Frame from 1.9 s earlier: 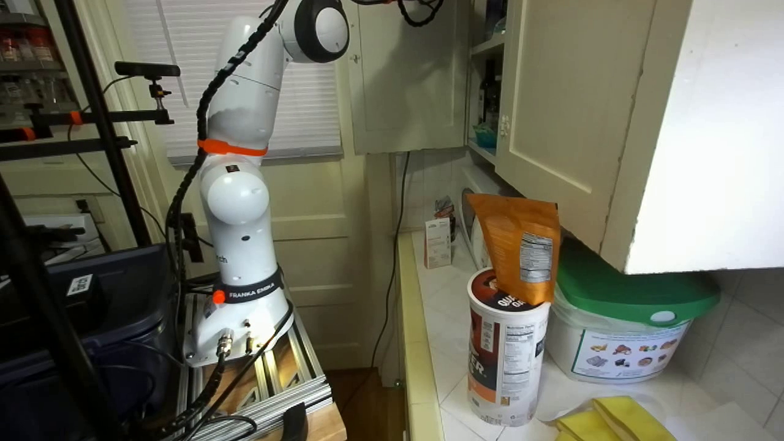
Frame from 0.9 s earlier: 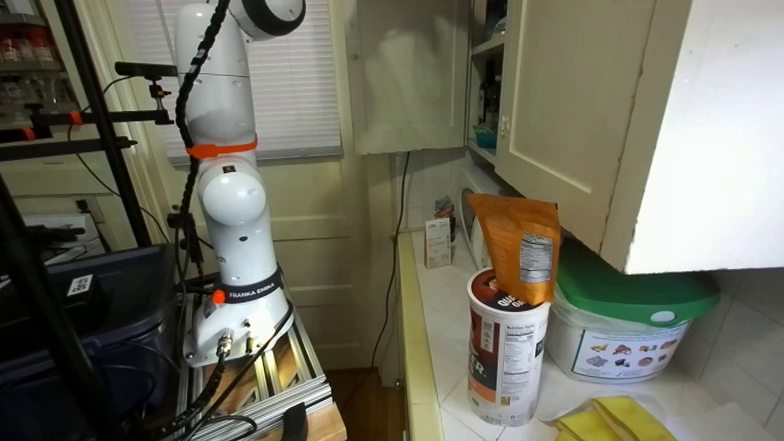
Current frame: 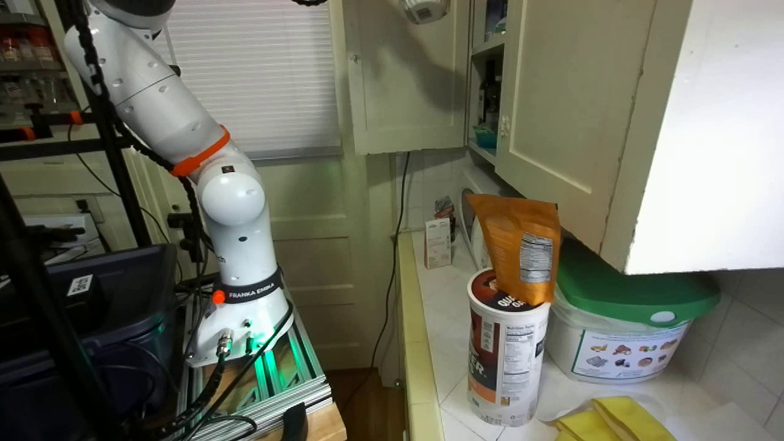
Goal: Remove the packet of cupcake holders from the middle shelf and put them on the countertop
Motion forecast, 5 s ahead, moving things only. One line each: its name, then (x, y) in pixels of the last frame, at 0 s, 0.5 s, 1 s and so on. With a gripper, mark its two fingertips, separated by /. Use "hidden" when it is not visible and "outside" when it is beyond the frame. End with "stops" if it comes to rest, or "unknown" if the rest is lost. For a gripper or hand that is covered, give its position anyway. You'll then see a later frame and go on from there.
packet of white cupcake holders: (425, 4) (398, 59) (392, 66) (402, 70) (413, 118) (427, 138) (441, 163) (453, 197) (451, 210) (455, 223) (461, 242)
gripper: outside (387, 52)/(390, 53) (383, 57)/(386, 57) (394, 61)/(397, 61) (403, 113)/(406, 112) (406, 158)/(409, 156) (431, 160)/(434, 157) (438, 201)/(441, 198) (437, 217)/(441, 215) (442, 225)/(446, 223) (452, 243)/(455, 240)

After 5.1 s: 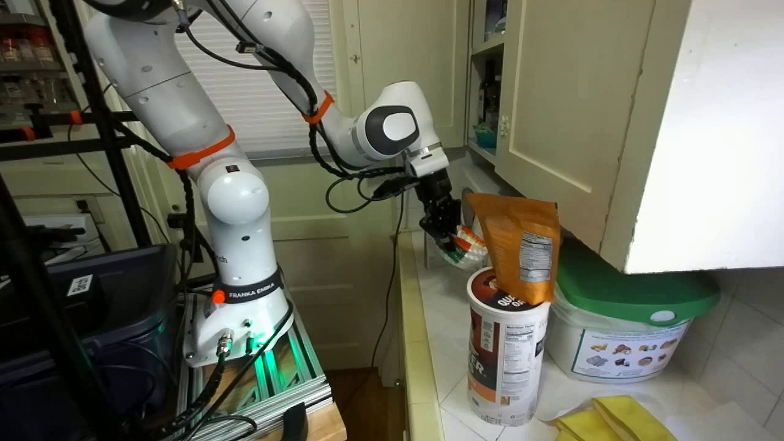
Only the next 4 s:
packet of white cupcake holders: (463, 247) (460, 272) (461, 287) (468, 294) (468, 299) (469, 302) (465, 304) stops
gripper: (453, 250)/(455, 248) (451, 276)/(454, 274) (449, 295)/(452, 293) (465, 295)/(467, 292) (465, 304)/(466, 301) (469, 306)/(471, 303) (459, 315)/(466, 302) (425, 304)/(437, 290) (437, 260)/(444, 251)

